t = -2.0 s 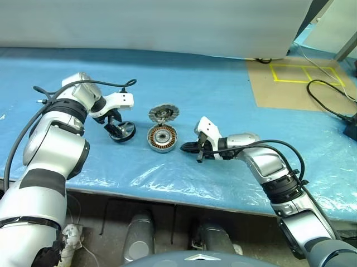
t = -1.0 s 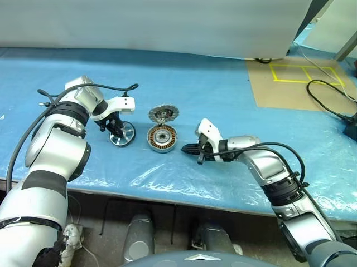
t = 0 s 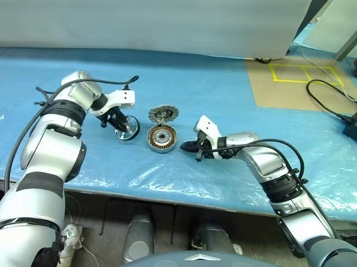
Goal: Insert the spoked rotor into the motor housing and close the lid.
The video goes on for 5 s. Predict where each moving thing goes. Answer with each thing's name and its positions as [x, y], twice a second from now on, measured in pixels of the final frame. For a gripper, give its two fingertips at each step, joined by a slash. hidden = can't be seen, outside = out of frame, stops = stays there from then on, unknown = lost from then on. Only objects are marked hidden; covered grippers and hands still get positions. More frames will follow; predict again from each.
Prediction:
spoked rotor: [127, 128] [137, 130] [148, 136] [153, 134] [160, 131] [159, 133] [158, 133] [161, 136] stops
left gripper: [126, 131]/[128, 126] [136, 134]/[136, 127] [147, 141]/[144, 130] [152, 138]/[149, 127] [160, 134]/[157, 124] [160, 137]/[157, 127] [158, 138]/[155, 127] [156, 142]/[154, 127] [153, 129]/[149, 112] [148, 126]/[141, 112] [146, 134]/[136, 124]
right gripper: [180, 147]/[181, 145] [183, 143]/[184, 141] [187, 139]/[189, 136] [187, 142]/[189, 140] [187, 146]/[189, 144] [187, 146]/[189, 144] [187, 146]/[189, 144] [187, 146]/[189, 144] [185, 134]/[186, 132] [173, 130]/[175, 128] [157, 134]/[159, 132]

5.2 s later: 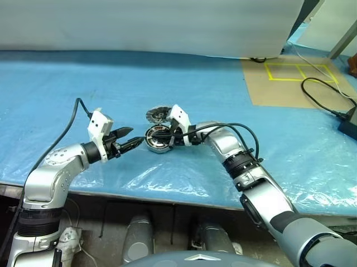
spoked rotor: [159, 137] [158, 137] [156, 137] [156, 136] [156, 137] [157, 137] [158, 137] [157, 138] [156, 138] [155, 138] [152, 136]
round motor housing: [159, 139] [158, 139] [156, 139] [156, 138] [156, 138] [157, 139] [158, 140] [157, 140] [156, 140] [155, 139] [151, 137]
grey hinged housing lid: [161, 115] [158, 115] [157, 115] [157, 119] [160, 130] [161, 134] [162, 135] [163, 135] [161, 135] [159, 135] [152, 132]
left gripper: [145, 137]/[134, 129] [148, 134]/[137, 125] [149, 133]/[138, 124] [150, 132]/[140, 123] [149, 130]/[138, 120] [149, 130]/[139, 120] [150, 130]/[139, 121] [138, 130]/[127, 119] [138, 140]/[128, 127] [142, 151]/[134, 135] [144, 154]/[136, 138]
right gripper: [151, 136]/[153, 134] [156, 96]/[158, 93] [154, 94]/[156, 92] [148, 112]/[150, 110] [150, 130]/[152, 127] [154, 133]/[156, 128] [158, 132]/[161, 123] [157, 140]/[164, 122] [157, 141]/[163, 123] [155, 141]/[161, 124] [149, 138]/[154, 122]

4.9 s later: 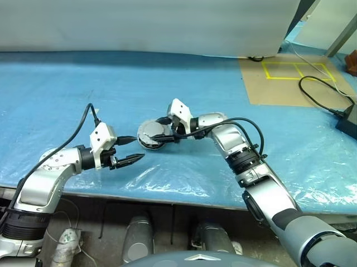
grey hinged housing lid: [153, 132] [149, 134] [147, 134] [146, 135] [145, 135] [145, 135] [146, 135] [146, 135] [147, 135] [149, 134] [150, 133]
left gripper: [145, 154]/[138, 139] [138, 151]/[129, 136] [132, 157]/[124, 142] [134, 159]/[126, 143] [134, 151]/[128, 140] [135, 142]/[132, 136] [137, 137]/[136, 135] [137, 137]/[136, 135] [137, 136]/[135, 134] stops
right gripper: [150, 138]/[155, 121] [146, 140]/[152, 124] [143, 140]/[150, 125] [141, 141]/[148, 125] [140, 141]/[147, 125] [140, 141]/[147, 125] [139, 141]/[147, 125] [139, 142]/[147, 126] [145, 140]/[153, 123] [153, 138]/[161, 121] [161, 137]/[169, 122]

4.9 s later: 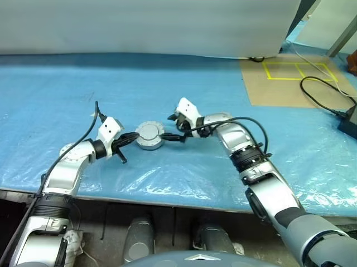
round motor housing: [150, 136] [150, 136] [150, 136] [150, 136] [144, 135] [145, 134] [149, 126] [150, 102] [148, 100] stops
grey hinged housing lid: [150, 133] [150, 133] [150, 133] [150, 133] [144, 132] [145, 131] [149, 124] [150, 100] [148, 97] stops
left gripper: [139, 135]/[138, 133] [140, 135]/[138, 132] [139, 135]/[138, 133] [139, 134]/[138, 132] [134, 132]/[132, 130] [134, 128]/[132, 126] [130, 110]/[127, 109] [123, 117]/[115, 117] [136, 110]/[134, 115] [144, 88]/[143, 99] [150, 92]/[147, 100]
right gripper: [159, 136]/[167, 118] [163, 140]/[172, 135] [153, 137]/[162, 140] [149, 133]/[158, 140] [150, 138]/[155, 142] [152, 137]/[157, 141] [156, 129]/[160, 134] [158, 106]/[162, 113] [157, 103]/[161, 111] stops

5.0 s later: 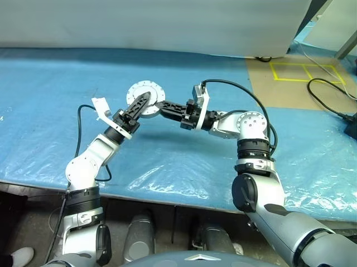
round motor housing: [146, 100] [147, 98] [148, 101] [147, 101] [112, 86] [81, 103] [86, 110] [87, 114] stops
grey hinged housing lid: [146, 97] [147, 97] [148, 100] [147, 100] [112, 84] [81, 101] [86, 108] [87, 111] stops
left gripper: [150, 92]/[147, 100] [150, 91]/[147, 99] [151, 95]/[148, 101] [150, 93]/[147, 101] [113, 77]/[113, 85] [85, 96]/[85, 103] [84, 98]/[82, 107] [76, 96]/[73, 106] [77, 91]/[70, 98] [118, 93]/[102, 89] [155, 130]/[141, 119]
right gripper: [155, 104]/[160, 112] [156, 103]/[160, 111] [156, 105]/[159, 113] [155, 103]/[158, 113] [158, 93]/[160, 103] [154, 98]/[156, 107] [153, 101]/[156, 109] [153, 103]/[156, 112] [157, 106]/[160, 113] [169, 112]/[174, 114] [173, 128]/[180, 122]

